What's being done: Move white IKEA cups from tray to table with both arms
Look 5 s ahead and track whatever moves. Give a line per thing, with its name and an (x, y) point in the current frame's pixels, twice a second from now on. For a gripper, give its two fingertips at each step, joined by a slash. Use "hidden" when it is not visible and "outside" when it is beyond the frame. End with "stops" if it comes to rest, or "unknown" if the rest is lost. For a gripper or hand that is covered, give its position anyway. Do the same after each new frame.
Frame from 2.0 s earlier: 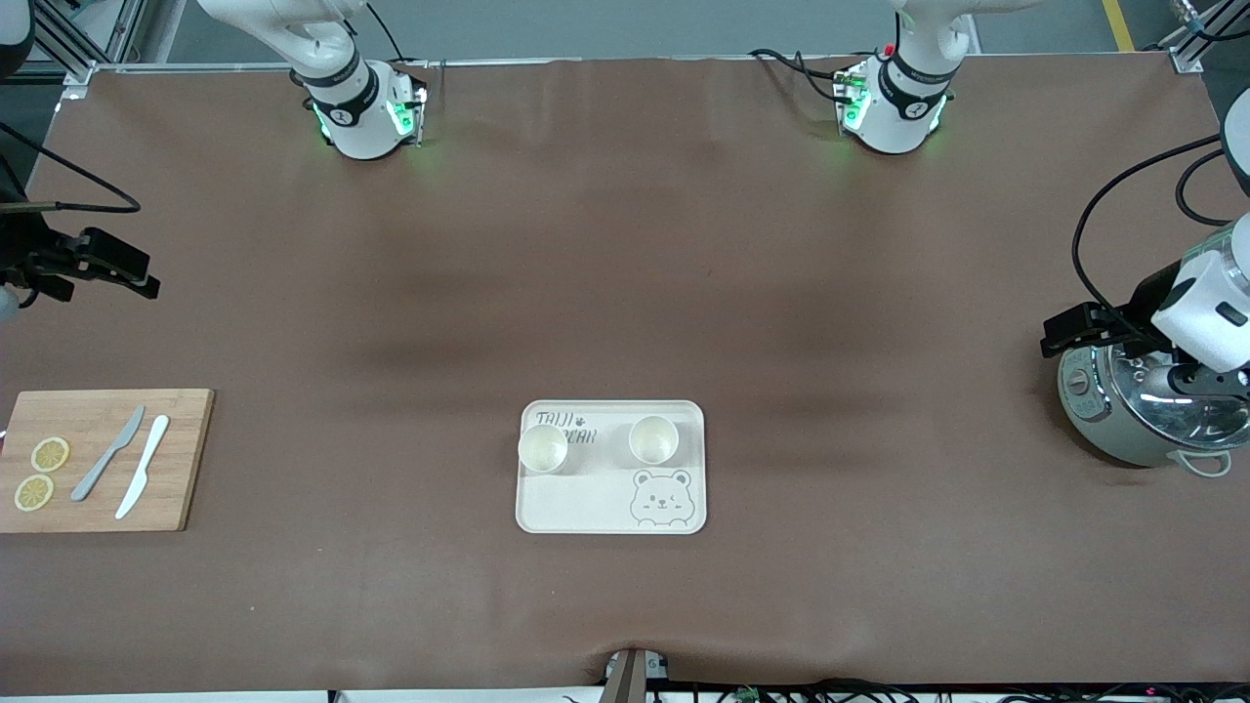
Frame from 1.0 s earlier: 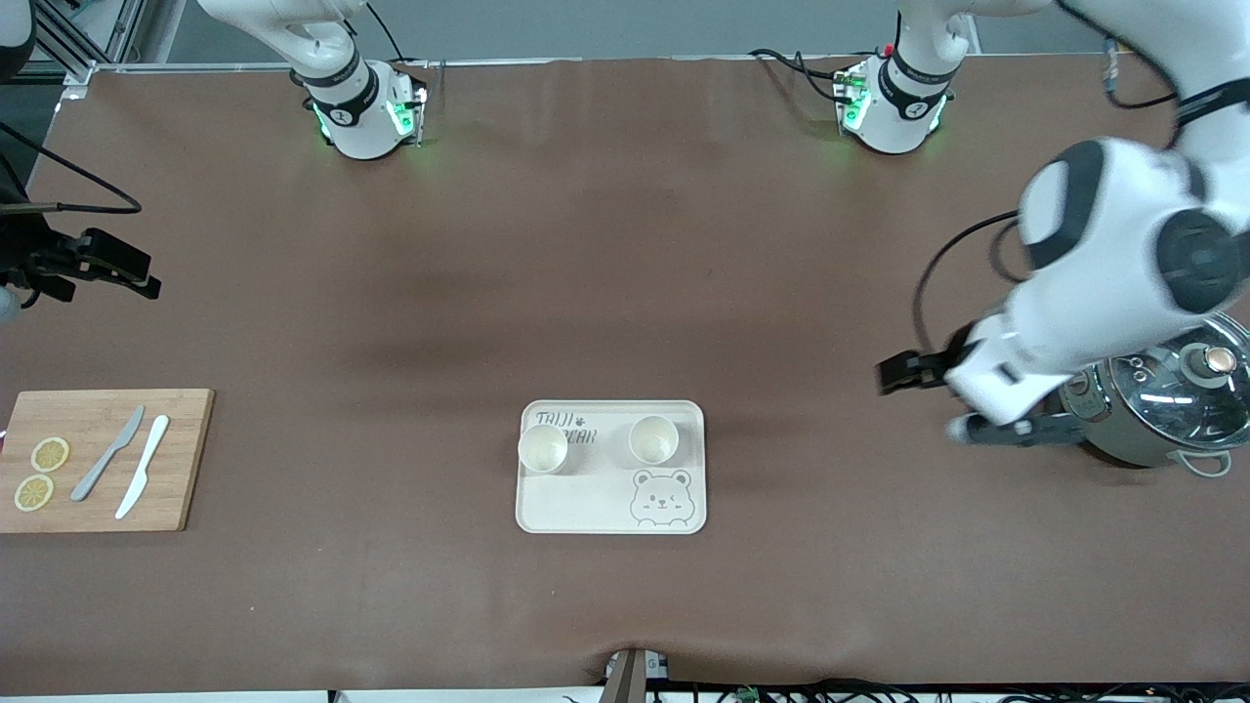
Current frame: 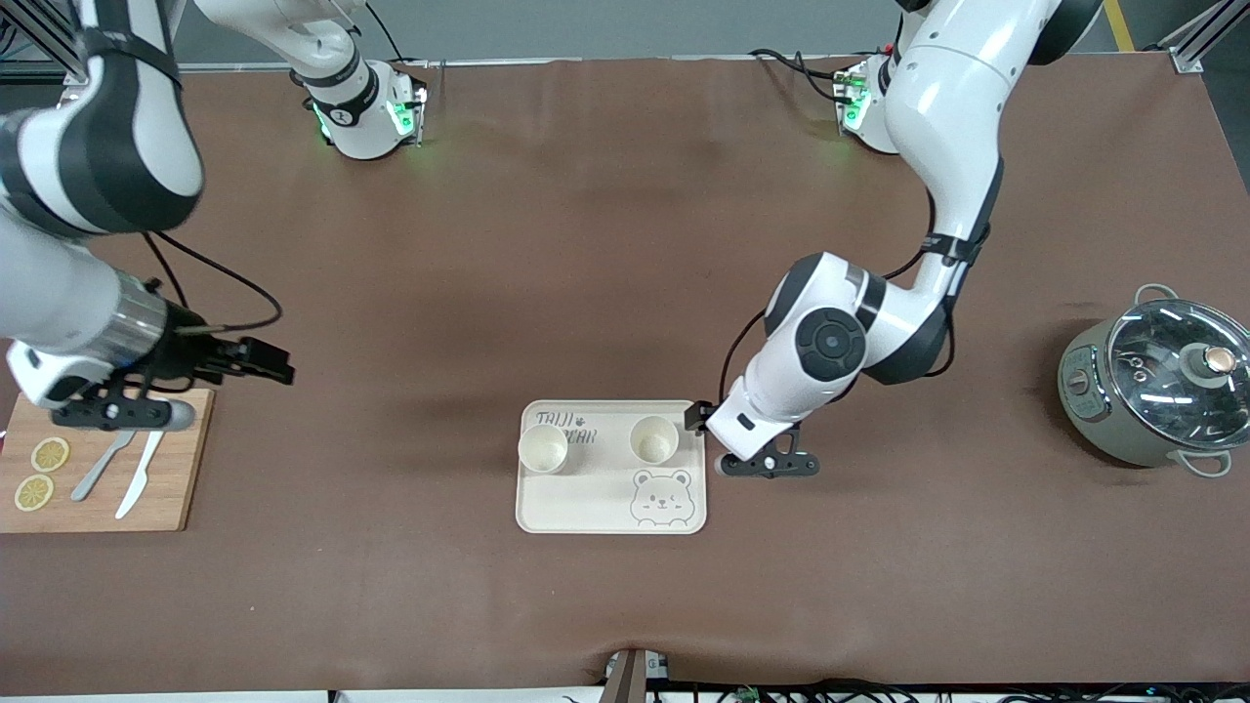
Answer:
white cup: (543, 449) (543, 449) (543, 449) (543, 449) (543, 449) (543, 449) (541, 450) (538, 451) (487, 465) (415, 482) (335, 482)
white cup: (654, 439) (654, 439) (654, 439) (654, 439) (654, 439) (662, 439) (737, 420) (838, 393) (899, 378) (937, 370) (934, 375)
robot's left gripper: (699, 429)/(755, 430) (670, 426)/(725, 427) (658, 435)/(712, 436) (650, 442)/(703, 444) (655, 444)/(685, 443) (671, 443)/(673, 443) (754, 435)/(756, 435) (870, 400)/(873, 400) (933, 374)/(936, 374) (953, 378)/(955, 379) (939, 382)/(951, 386)
robot's right gripper: (223, 376)/(288, 376) (325, 418)/(384, 420) (406, 436)/(462, 443) (462, 447)/(515, 454) (487, 446)/(538, 450) (502, 447)/(540, 450) (523, 447)/(530, 448) (526, 451)/(528, 451) (478, 470)/(480, 470) (395, 486)/(396, 486) (310, 494)/(312, 493)

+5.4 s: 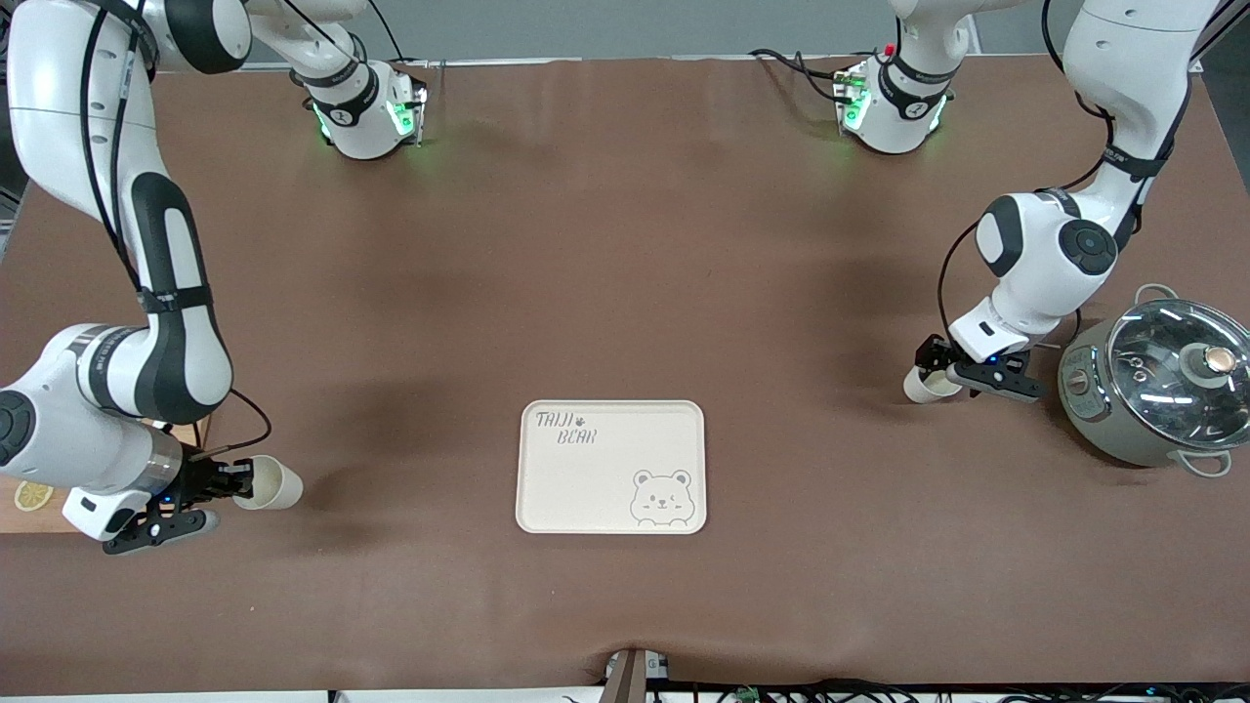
robot's left gripper: (923, 378)/(968, 391) (932, 374)/(986, 390) (950, 385)/(1010, 396) (957, 383)/(1024, 382) (991, 364)/(1063, 362) (999, 365)/(1072, 362) (1010, 354)/(1089, 355) (1049, 268)/(1139, 276) (1042, 269)/(1130, 278) (1037, 271)/(1124, 280) (1032, 271)/(1119, 280)
robot's right gripper: (247, 493)/(248, 492) (247, 489)/(249, 488) (253, 485)/(255, 485) (241, 488)/(269, 480) (207, 495)/(261, 480) (158, 473)/(217, 459) (100, 417)/(167, 403) (65, 343)/(137, 339) (70, 306)/(144, 306) (47, 311)/(124, 311) (59, 303)/(136, 302)

